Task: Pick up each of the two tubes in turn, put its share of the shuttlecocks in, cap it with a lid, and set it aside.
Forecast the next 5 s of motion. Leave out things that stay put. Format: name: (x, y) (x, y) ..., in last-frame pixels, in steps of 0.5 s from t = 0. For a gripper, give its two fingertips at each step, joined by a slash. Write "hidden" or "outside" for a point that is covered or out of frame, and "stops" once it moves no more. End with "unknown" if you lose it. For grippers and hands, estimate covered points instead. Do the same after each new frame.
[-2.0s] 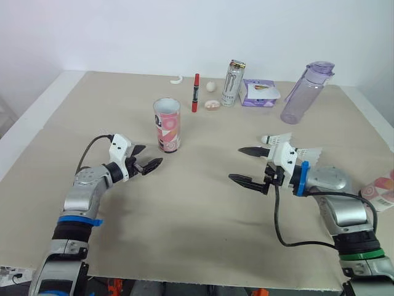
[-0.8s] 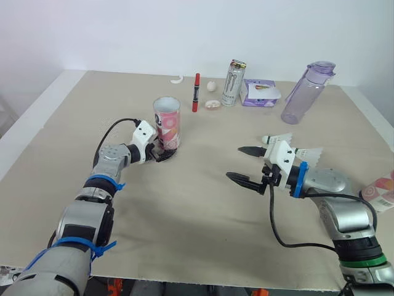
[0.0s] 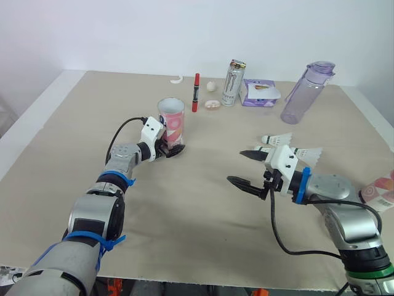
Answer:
short pink patterned tube: (172, 125) (171, 123) (172, 123) (183, 139) (194, 172) (200, 179) (203, 182) (204, 182) (203, 181) stops
white shuttlecock: (270, 155) (270, 155) (270, 155) (270, 155) (270, 155) (270, 155) (268, 154) (266, 154) (265, 153) (263, 152) (262, 144)
white shuttlecock: (306, 155) (306, 155) (306, 155) (306, 155) (305, 155) (304, 155) (302, 155) (300, 154) stops
left gripper: (169, 135)/(185, 146) (168, 134)/(184, 144) (168, 133)/(184, 143) (177, 147)/(189, 161) (188, 175)/(190, 195) (189, 182)/(189, 202) (188, 182)/(188, 202) (188, 181)/(187, 201) (187, 180)/(187, 201) stops
right gripper: (239, 152)/(227, 178) (241, 152)/(228, 177) (241, 152)/(228, 177) (235, 160)/(223, 188) (228, 169)/(220, 203) (226, 176)/(218, 210) (248, 162)/(234, 187) (275, 151)/(254, 161) (274, 153)/(256, 158) (266, 151)/(254, 154) (257, 146)/(252, 147)

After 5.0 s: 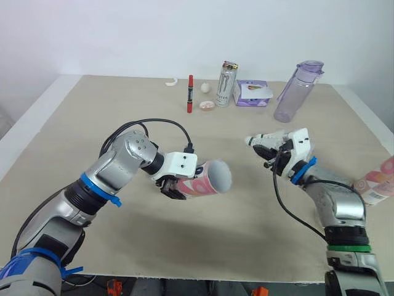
short pink patterned tube: (203, 179) (201, 174) stops
white shuttlecock: (263, 144) (255, 148) (224, 159) (217, 165) (211, 170) (211, 170) (211, 170) (211, 170) (211, 170) hidden hidden
white shuttlecock: (298, 152) (296, 150) (296, 150) (296, 150) (296, 150) (296, 150) (298, 148) (284, 141) (252, 137) (233, 152) (213, 166)
right gripper: (257, 145)/(252, 146) (251, 158)/(248, 162) (229, 163)/(224, 172) (280, 149)/(264, 158) (319, 138)/(294, 148) (309, 144)/(285, 152) (298, 148)/(286, 150) (282, 144)/(277, 148) (257, 137)/(253, 148) (250, 130)/(245, 157) (243, 124)/(238, 166)

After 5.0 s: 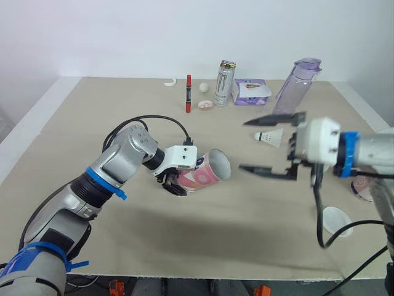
white shuttlecock: (269, 138) (269, 138) (269, 138) (263, 137) (251, 133) (233, 144) (212, 165) (214, 165) (213, 167) hidden hidden
right gripper: (243, 124)/(238, 166) (292, 131)/(271, 140) (273, 137)/(260, 141) (257, 139)/(252, 141) (247, 141)/(242, 145) (236, 146)/(234, 160) (224, 153)/(228, 183) (218, 160)/(220, 171) (204, 168)/(205, 172) (196, 170)/(196, 174) (211, 167)/(211, 171)

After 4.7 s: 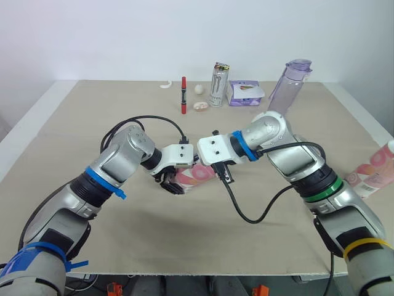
short pink patterned tube: (199, 171) (199, 172) (199, 173) (209, 182) (219, 191) (225, 197) (226, 197) (225, 192) (228, 176) stops
white shuttlecock: hidden hidden (204, 164) (213, 173) (221, 182) (227, 187) (228, 188) (228, 183) (231, 167) hidden hidden
round white plastic lid: hidden hidden (342, 226) (342, 226) (342, 226) (341, 226) (339, 224) (317, 211) (255, 163) (235, 164) (234, 161)
left gripper: (184, 173)/(185, 194) (189, 175)/(191, 196) (195, 178)/(198, 199) (206, 186)/(209, 209) (218, 194)/(221, 219) (225, 199)/(228, 224) (224, 199)/(228, 224) (224, 194)/(227, 218) (226, 179)/(229, 202) stops
right gripper: (192, 171)/(193, 175) (223, 165)/(223, 169) (255, 159)/(254, 163) (285, 174)/(286, 187) (315, 188)/(317, 212) (332, 200)/(334, 223) (328, 207)/(329, 214) (308, 194)/(309, 198) (244, 146)/(245, 150) (221, 149)/(223, 154) (222, 148)/(224, 152)

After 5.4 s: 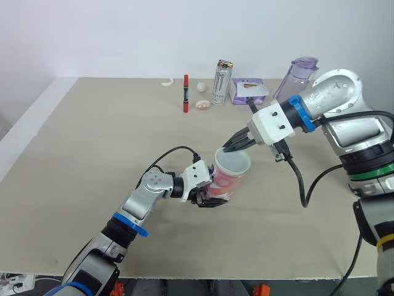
right gripper: (222, 147)/(223, 151) (221, 146)/(222, 150) (223, 129)/(227, 139) (231, 126)/(234, 138) (233, 129)/(236, 141) (233, 139)/(235, 145) (225, 150)/(227, 154) (224, 154)/(226, 158) (224, 156)/(226, 160) (225, 158)/(226, 162) (224, 162)/(226, 165)

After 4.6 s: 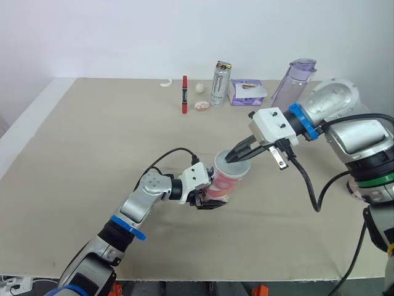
short pink patterned tube: (227, 177) (225, 177) (223, 177) (221, 176) (218, 176) (215, 178) (211, 178) (208, 178) (201, 173) (194, 169) (192, 167)
round white plastic lid: (233, 163) (231, 163) (229, 163) (226, 163) (221, 164) (218, 164) (214, 164) (211, 163) (203, 159) (195, 156) (193, 154)
left gripper: (223, 180)/(227, 202) (222, 180)/(226, 202) (221, 180)/(225, 202) (219, 180)/(223, 202) (216, 180)/(220, 202) (208, 181)/(213, 205) (194, 181)/(198, 207) (180, 181)/(184, 210) (179, 183)/(185, 212) (178, 185)/(185, 214) (175, 184)/(184, 213)
right gripper: (225, 158)/(227, 162) (224, 162)/(226, 166) (224, 166)/(226, 170) (220, 167)/(222, 171) (234, 154)/(235, 157) (253, 145)/(251, 152) (231, 163)/(224, 178) (209, 180)/(198, 204) (201, 177)/(189, 200) (193, 175)/(180, 196) (191, 173)/(177, 193)

